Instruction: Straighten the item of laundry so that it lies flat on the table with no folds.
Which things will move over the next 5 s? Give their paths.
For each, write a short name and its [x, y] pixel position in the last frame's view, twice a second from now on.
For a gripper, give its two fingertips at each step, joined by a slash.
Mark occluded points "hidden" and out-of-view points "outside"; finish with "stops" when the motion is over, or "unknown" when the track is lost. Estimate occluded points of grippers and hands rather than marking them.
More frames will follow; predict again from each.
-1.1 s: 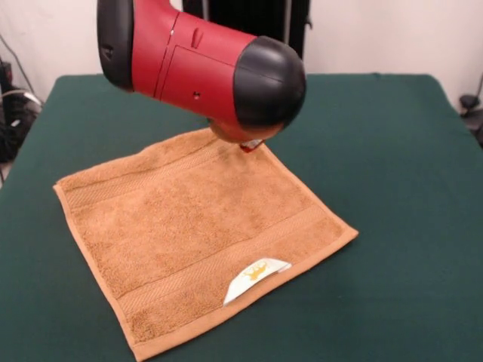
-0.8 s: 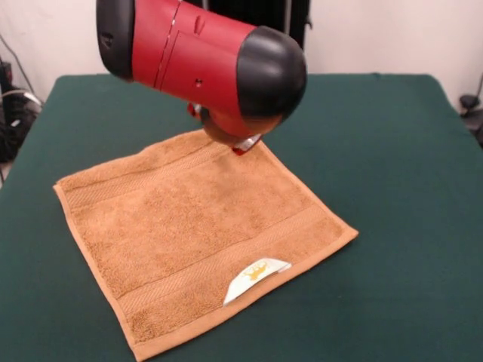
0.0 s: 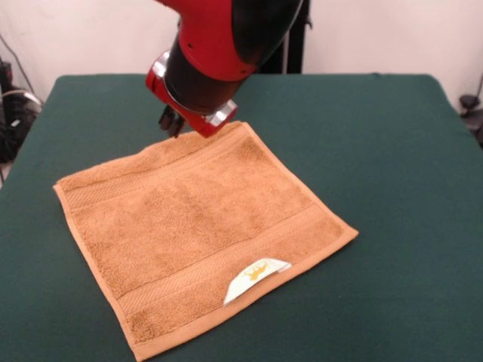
gripper: [170, 134]/[170, 134] [149, 126]/[149, 126] [93, 113]/[93, 113] [99, 116]/[99, 116] [136, 132]/[136, 132] [158, 138]/[158, 138] [180, 153]/[180, 153] [216, 165]/[216, 165] [255, 162]/[255, 162] [249, 138]/[249, 138] [212, 126]/[212, 126]

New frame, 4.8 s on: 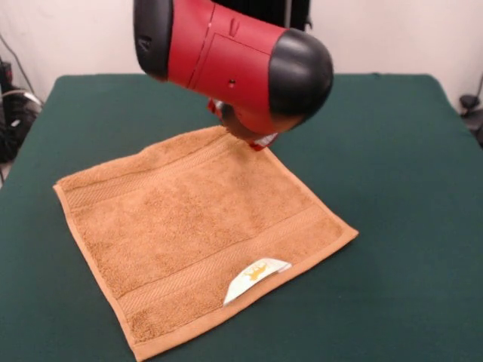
gripper: [229, 130]/[229, 130] [196, 138]/[196, 138] [192, 145]/[192, 145] [191, 147]/[191, 147] [191, 147]/[191, 147] [190, 152]/[190, 152] [189, 158]/[189, 158] [190, 169]/[190, 169] [199, 171]/[199, 171] [174, 145]/[174, 145] [123, 142]/[123, 142]

